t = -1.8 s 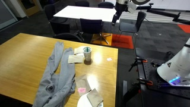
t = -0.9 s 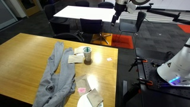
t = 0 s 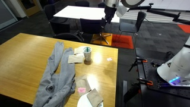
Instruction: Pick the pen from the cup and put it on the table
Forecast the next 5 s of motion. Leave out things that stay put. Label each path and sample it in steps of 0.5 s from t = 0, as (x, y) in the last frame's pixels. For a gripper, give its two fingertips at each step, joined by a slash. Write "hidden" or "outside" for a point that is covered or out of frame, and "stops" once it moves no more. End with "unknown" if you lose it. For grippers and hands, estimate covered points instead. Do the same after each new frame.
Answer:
gripper: (108, 23)/(103, 29) (105, 30)/(97, 34) (102, 35)/(93, 38) (97, 38)/(87, 39) (96, 38)/(86, 40) (95, 39)/(86, 41) (91, 42)/(85, 43) (90, 44)/(85, 45) (89, 46)/(85, 47) (90, 47)/(86, 47) (90, 48)/(86, 48)

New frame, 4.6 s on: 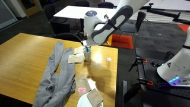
green-capped marker pen: (87, 53) (87, 53) (87, 53) (87, 54) (87, 54) (87, 54) (87, 50) (88, 42) (90, 38) (95, 42) (99, 51)
gripper: (90, 47)/(86, 48) (89, 48)/(86, 48) (89, 48)/(86, 48) (88, 48)/(86, 48) (87, 48)/(86, 48) (86, 48)/(85, 48) (86, 45)/(85, 46) (88, 37)/(87, 37) (89, 31)/(88, 31) (94, 36)/(93, 36) (100, 44)/(98, 44)

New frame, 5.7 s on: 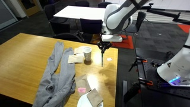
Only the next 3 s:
green-capped marker pen: (102, 60) (102, 63) (102, 66) (101, 68) stops
gripper: (103, 52)/(102, 52) (103, 55)/(102, 55) (102, 59)/(101, 59) (103, 61)/(100, 61) (105, 58)/(97, 59) (103, 53)/(94, 54) (106, 46)/(96, 48)

